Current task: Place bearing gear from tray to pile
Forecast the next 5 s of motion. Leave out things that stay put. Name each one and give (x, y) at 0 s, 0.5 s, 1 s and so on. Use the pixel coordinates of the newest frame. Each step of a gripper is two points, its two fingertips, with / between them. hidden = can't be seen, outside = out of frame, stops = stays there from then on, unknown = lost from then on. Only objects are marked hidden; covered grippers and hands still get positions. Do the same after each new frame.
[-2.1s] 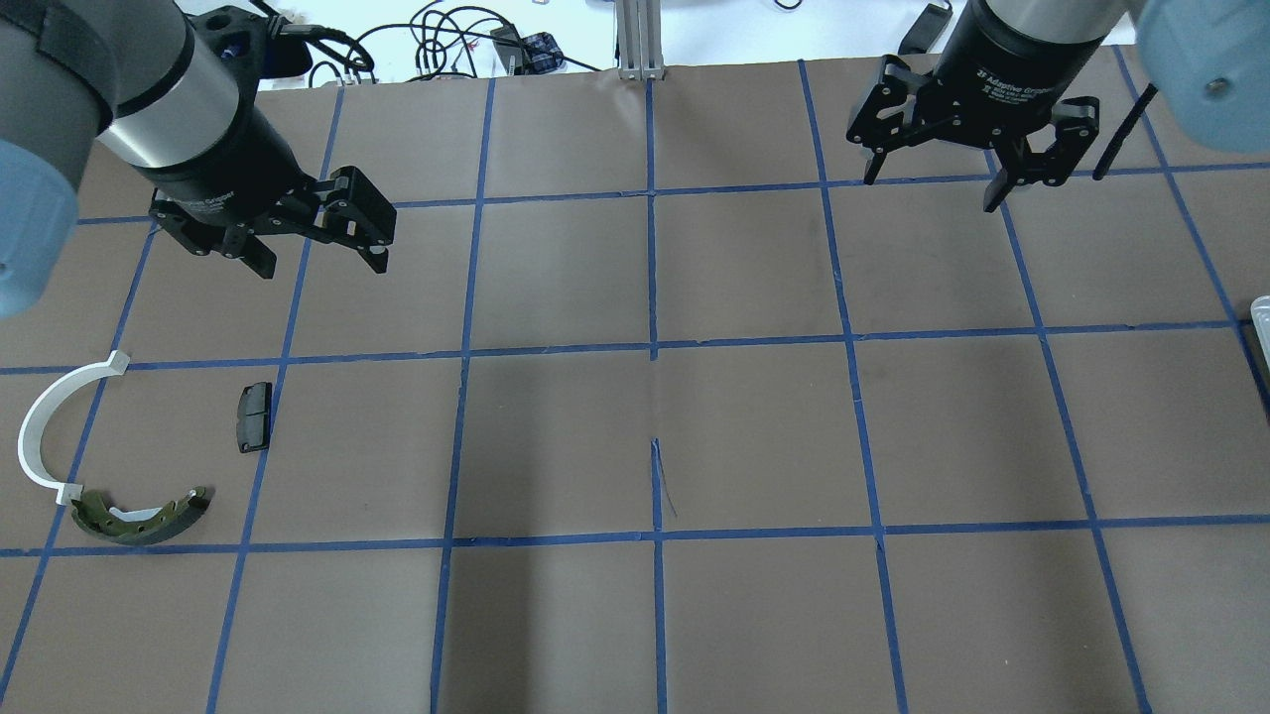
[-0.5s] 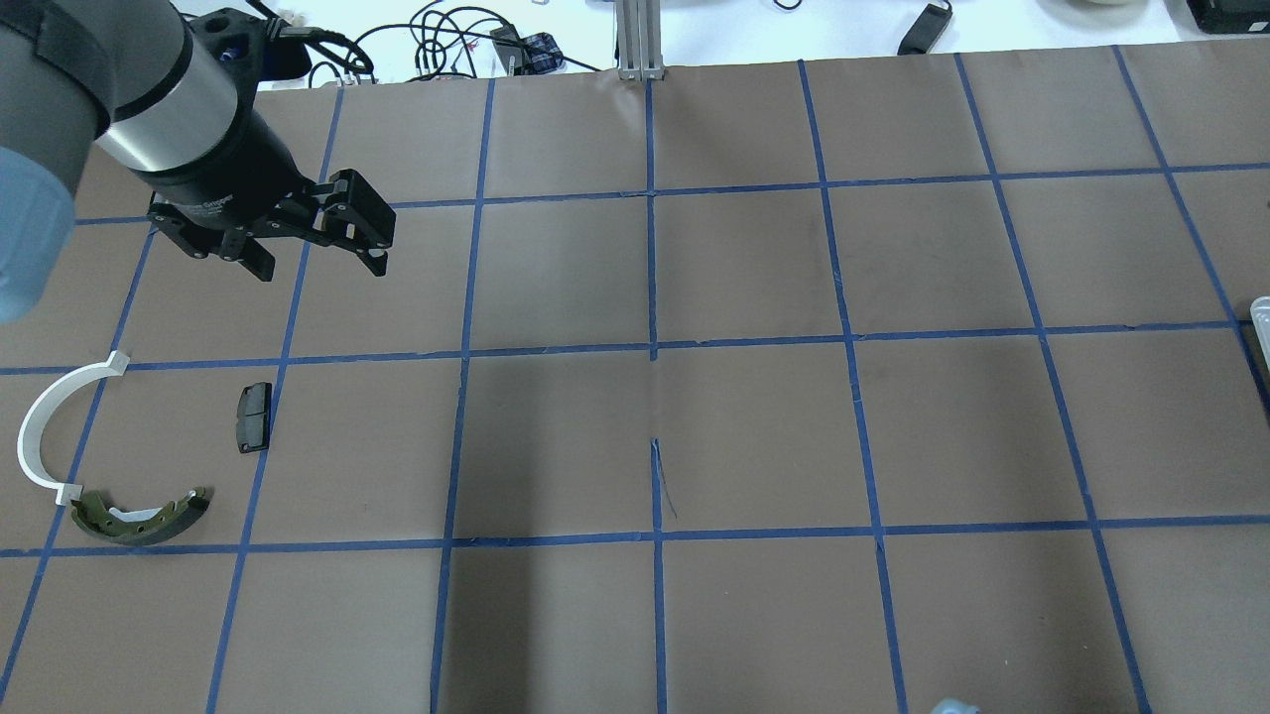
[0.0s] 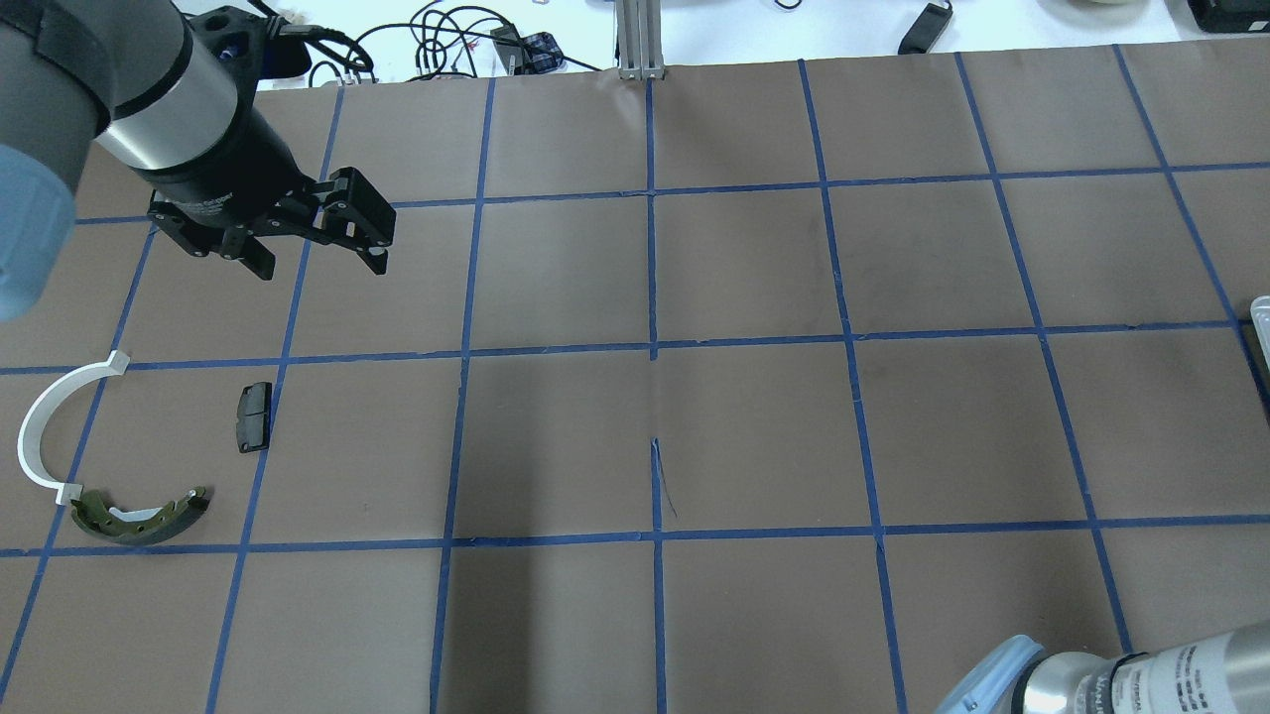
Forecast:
small black bearing gear: hidden hidden hidden hidden hidden hidden hidden hidden (1026, 309) (759, 330) (697, 349)
robot's right gripper: outside outside outside outside outside outside outside outside (1024, 309)/(1041, 305) (760, 326)/(777, 327) (644, 371)/(659, 373)

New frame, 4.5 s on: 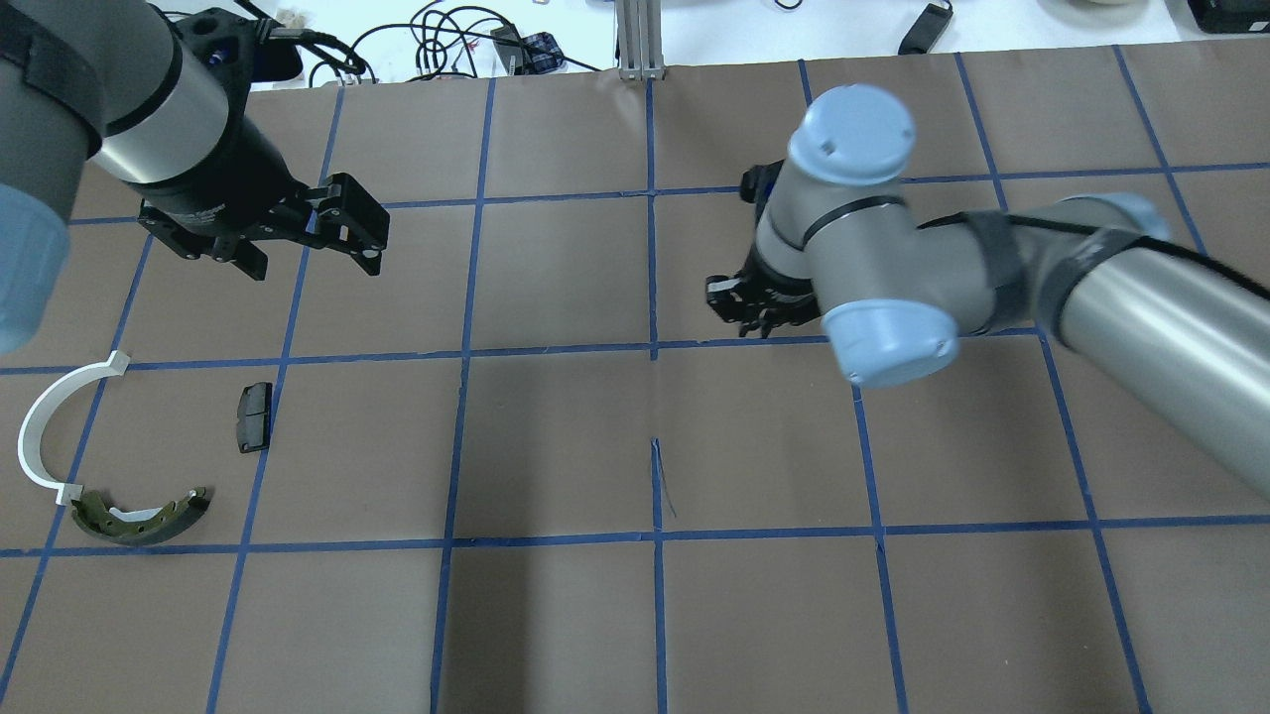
small black bearing gear: (750, 331) (695, 350) (645, 367) (645, 367) (645, 367) (645, 367) (645, 367) (645, 367) (645, 367) (644, 365) (620, 351)
robot's left gripper: (268, 268)/(372, 264) (267, 265)/(370, 259) (266, 266)/(370, 261) (309, 270)/(409, 260) (443, 279)/(532, 275) (542, 321)/(621, 319) (605, 352)/(677, 348) (615, 364)/(682, 360) (619, 368)/(674, 363) (630, 369)/(662, 366) (626, 359)/(644, 357)
robot's right gripper: (753, 328)/(770, 329) (643, 372)/(658, 374) (660, 320)/(720, 323) (911, 247)/(999, 233) (1266, 291)/outside outside outside outside outside (1246, 310)/(1265, 305) (927, 288)/(949, 293)

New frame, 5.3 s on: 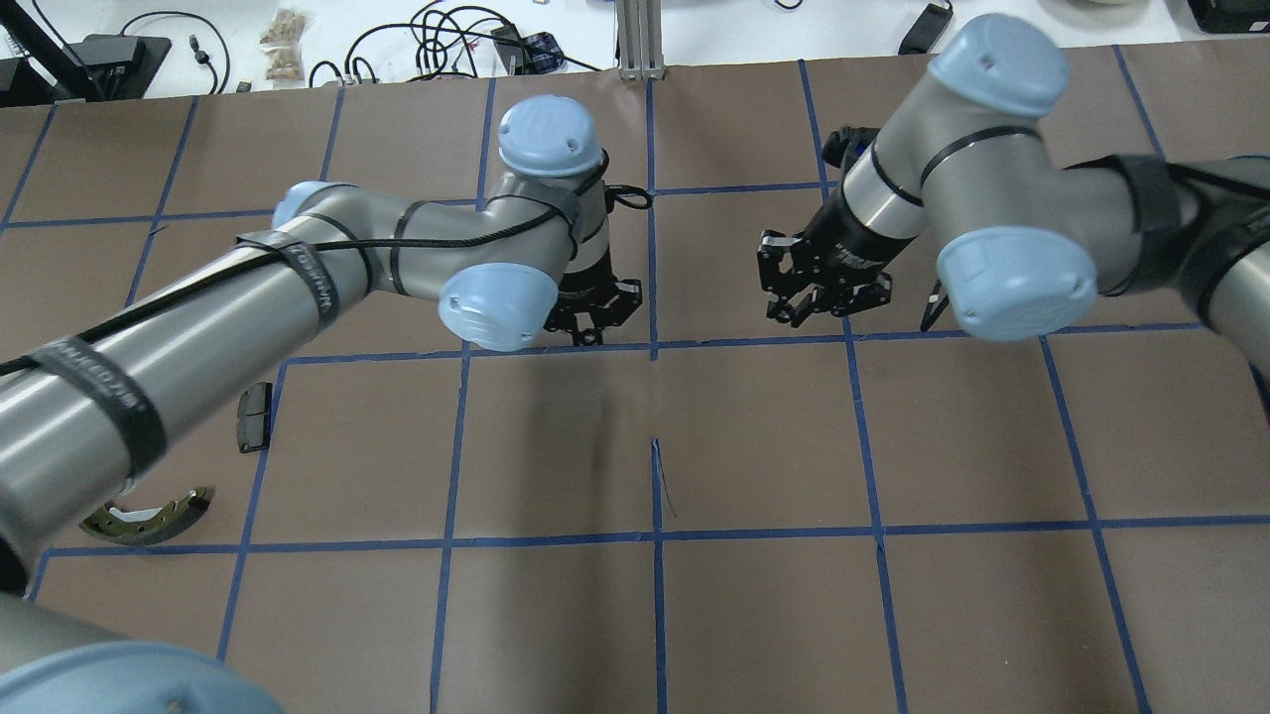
small black bearing gear: (585, 337) (435, 311) (287, 341) (188, 367) (188, 380) (188, 385) (188, 385) (188, 385) hidden hidden hidden
small black bearing gear: (784, 317) (689, 340) (651, 368) (682, 379) stops
robot's left gripper: (579, 339)/(597, 337) (426, 301)/(445, 301) (287, 337)/(304, 338) (182, 364)/(199, 365) (169, 376)/(186, 378) (164, 340)/(224, 350) (324, 287)/(395, 292) (517, 315)/(589, 299) (622, 372)/(692, 356) (632, 381)/(700, 367) (645, 388)/(711, 374)
robot's right gripper: (778, 310)/(798, 317) (671, 336)/(689, 344) (640, 360)/(658, 366) (631, 297)/(696, 319) (716, 193)/(807, 205) (834, 204)/(940, 205) (908, 171)/(1019, 175) (915, 155)/(1026, 158) stops

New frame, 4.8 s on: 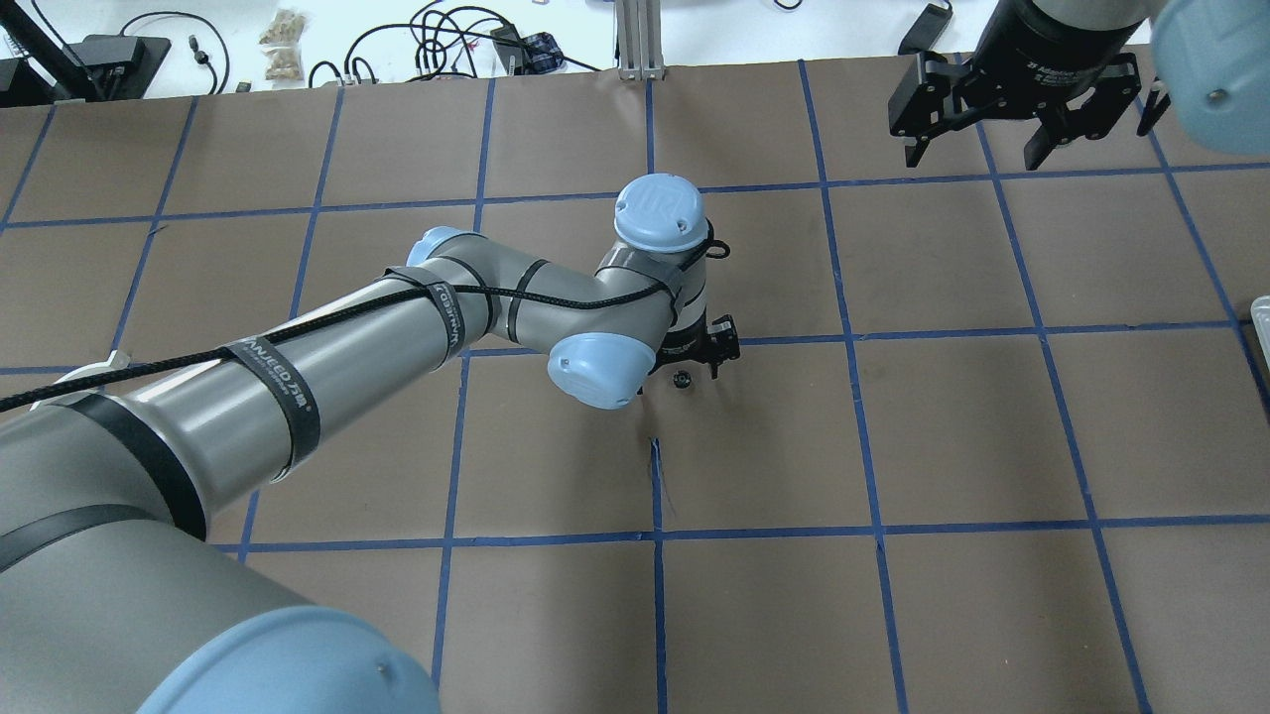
small black bearing gear: (683, 379) (683, 379) (673, 378) (550, 369) (428, 360) (304, 354) (195, 393) (178, 412) stops
robot's left gripper: (639, 384)/(707, 370) (656, 389)/(705, 379) (674, 379)/(695, 375) (644, 351)/(662, 349) (499, 320)/(518, 319) (300, 349)/(318, 351) (181, 392)/(198, 395) (159, 407)/(183, 411) (154, 366)/(218, 376) (210, 312)/(288, 313) (252, 248)/(350, 249)

